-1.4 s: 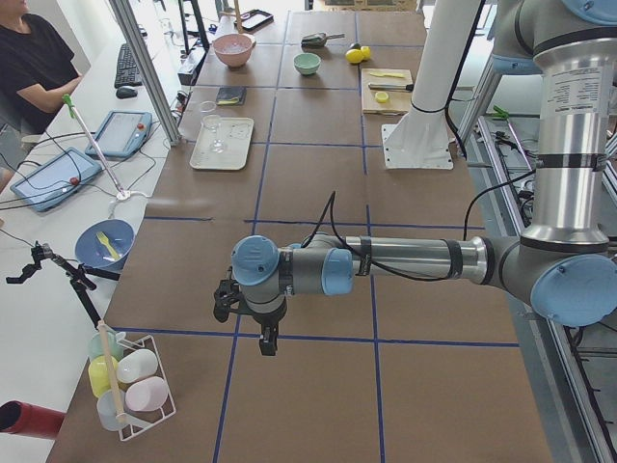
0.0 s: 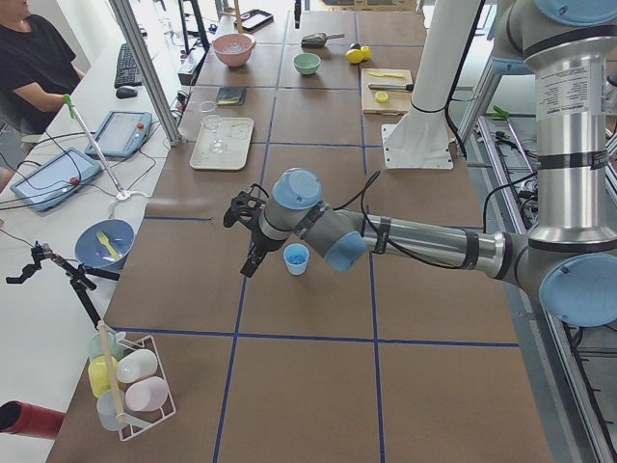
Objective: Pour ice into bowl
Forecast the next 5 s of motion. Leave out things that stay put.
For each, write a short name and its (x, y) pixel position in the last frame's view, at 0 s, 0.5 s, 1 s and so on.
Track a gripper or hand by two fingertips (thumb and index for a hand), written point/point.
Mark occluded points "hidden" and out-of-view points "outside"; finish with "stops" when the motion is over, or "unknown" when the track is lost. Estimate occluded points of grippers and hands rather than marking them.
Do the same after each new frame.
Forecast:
green bowl: (307, 64) (307, 64) (307, 64) (304, 63) (299, 61) (294, 59) (293, 72) (299, 96) (307, 117) (312, 131) (315, 140)
robot's left gripper: (247, 271)/(263, 244) (275, 259)/(286, 231) (284, 251)/(292, 223) (286, 247)/(295, 219) (298, 240)/(303, 213) (311, 247)/(314, 222) (317, 267)/(318, 243) (309, 274)/(309, 250) (305, 273)/(306, 249) (298, 281)/(299, 257) (290, 281)/(290, 257)
robot's right gripper: (301, 30)/(302, 25) (304, 52)/(305, 46) (310, 60)/(311, 55) (311, 63)/(311, 60) (312, 60)/(312, 60) (307, 56)/(307, 56) (297, 67)/(298, 67) (308, 94)/(308, 94) (315, 112)/(315, 112) (316, 129)/(316, 129) (322, 136)/(322, 136)

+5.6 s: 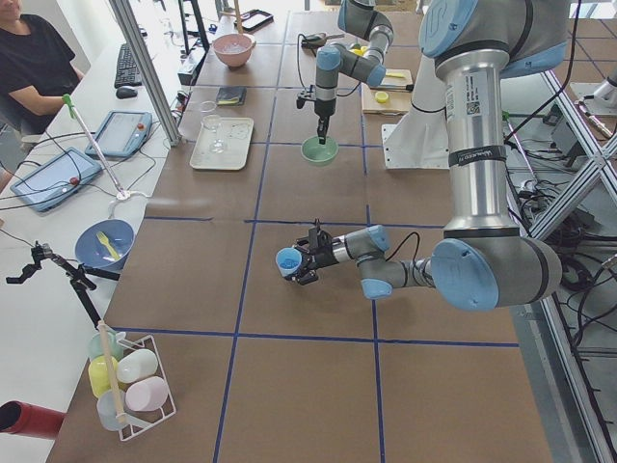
light blue cup: (289, 262) (279, 248) (270, 233) (262, 219) (268, 203) (275, 188) (285, 176) (297, 165) stops
green bowl: (319, 150) (317, 157) (314, 164) (312, 170) stops
robot's left gripper: (285, 277)/(286, 253) (277, 271)/(279, 252) (256, 243)/(260, 227) (253, 231)/(259, 215) (255, 219)/(261, 203) (266, 202)/(271, 188) (286, 180)/(291, 169) (295, 170)/(299, 165) (294, 161)/(298, 164) (293, 160)/(297, 170) (292, 158)/(297, 172)
robot's right gripper: (324, 144)/(324, 143) (320, 150)/(320, 149) (316, 156)/(316, 155) (314, 159)/(316, 152) (310, 130)/(315, 122) (309, 104)/(313, 97) (310, 97)/(312, 91) stops

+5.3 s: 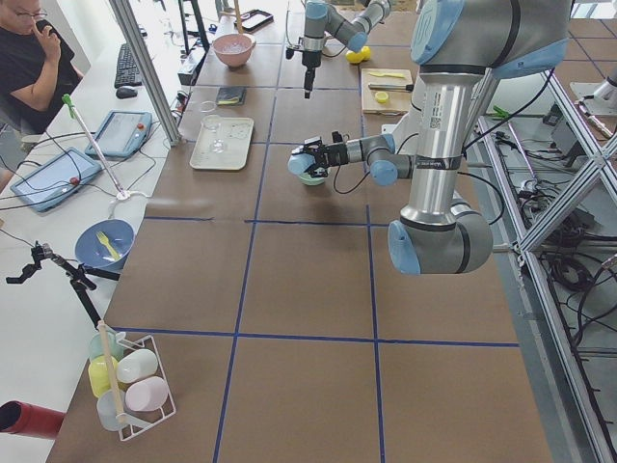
light blue cup: (301, 162) (301, 160) (302, 159) (303, 157) (301, 154) (300, 151) (295, 167) (289, 187) (283, 207) (283, 218) (285, 229)
person's hand: (38, 35)/(33, 24) (36, 35)/(33, 27) (36, 33)/(35, 26) (38, 33)/(40, 26) (52, 42)/(56, 39) (66, 52)/(72, 53) (68, 54)/(75, 56) stops
robot's left gripper: (292, 155)/(296, 171) (292, 153)/(296, 170) (292, 152)/(296, 170) (294, 150)/(300, 166) (300, 138)/(309, 151) (291, 146)/(303, 154) (276, 165)/(289, 170) (271, 198)/(283, 197) (272, 214)/(283, 205) (274, 227)/(284, 217) (275, 246)/(283, 233)
robot's right gripper: (310, 99)/(312, 92) (310, 99)/(312, 92) (310, 99)/(313, 92) (310, 99)/(313, 93) (310, 101)/(313, 95) (311, 105)/(314, 99) (313, 125)/(317, 118) (313, 143)/(318, 135) (308, 160)/(314, 151) (313, 166)/(318, 158) (316, 163)/(316, 162)

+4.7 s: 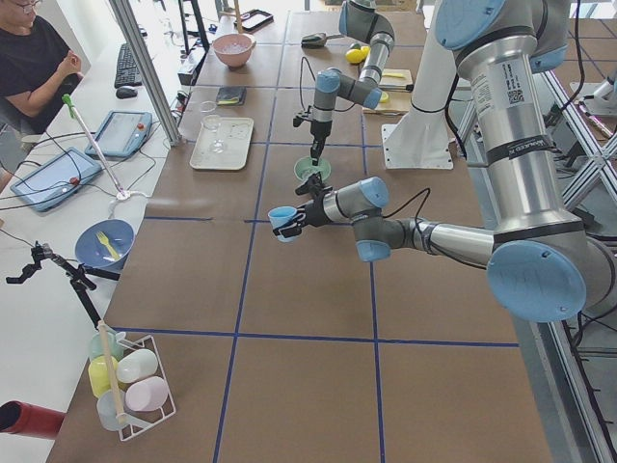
light blue cup: (283, 223) (286, 234) (289, 246) (292, 253) (297, 253) (300, 252) stops
green bowl: (312, 170) (306, 151) (299, 133) (295, 116) (296, 100) (297, 93) (298, 91) (298, 91) (303, 87) (312, 79) (314, 70)
person's hand: (70, 54)/(76, 59) (72, 56)/(78, 60) (74, 57)/(81, 60) (76, 58)/(82, 61) (78, 58)/(84, 61) (79, 59)/(85, 61) (81, 61)/(88, 62) outside outside outside outside
robot's left gripper: (274, 233)/(284, 221) (275, 256)/(282, 241) (276, 263)/(280, 245) (288, 264)/(290, 245) (291, 263)/(293, 245) (293, 263)/(295, 247) (296, 262)/(300, 238) (297, 261)/(302, 237) (294, 255)/(300, 230) (271, 243)/(282, 220) (242, 243)/(258, 223)
robot's right gripper: (316, 165)/(318, 163) (312, 157)/(312, 157) (302, 136)/(302, 136) (300, 109)/(300, 108) (300, 94)/(300, 94) (302, 87)/(302, 86) (302, 86)/(303, 86) (302, 86)/(303, 86) (304, 85)/(304, 85) (316, 76)/(316, 76) (319, 66)/(319, 66)

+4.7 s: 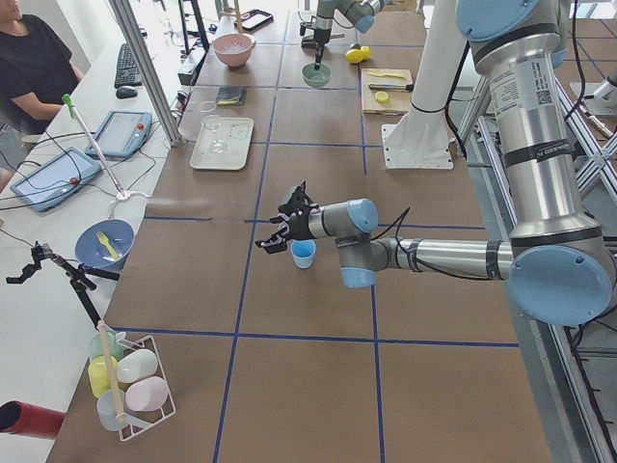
green bowl: (316, 75) (313, 64) stops
robot's left gripper: (258, 243)/(271, 221) (236, 244)/(253, 224) (235, 251)/(252, 232) (226, 265)/(243, 245) (212, 280)/(231, 258) (228, 314)/(246, 286) (254, 338)/(267, 306) (254, 334)/(263, 300) stops
robot's right gripper: (319, 71)/(319, 71) (317, 60)/(317, 60) (315, 55)/(316, 52) (312, 43)/(312, 34) (308, 15)/(305, 6) (314, 9)/(312, 1) (310, 8)/(308, 1) (310, 10)/(308, 3) (310, 9)/(308, 2) (312, 8)/(311, 1) (313, 6)/outside

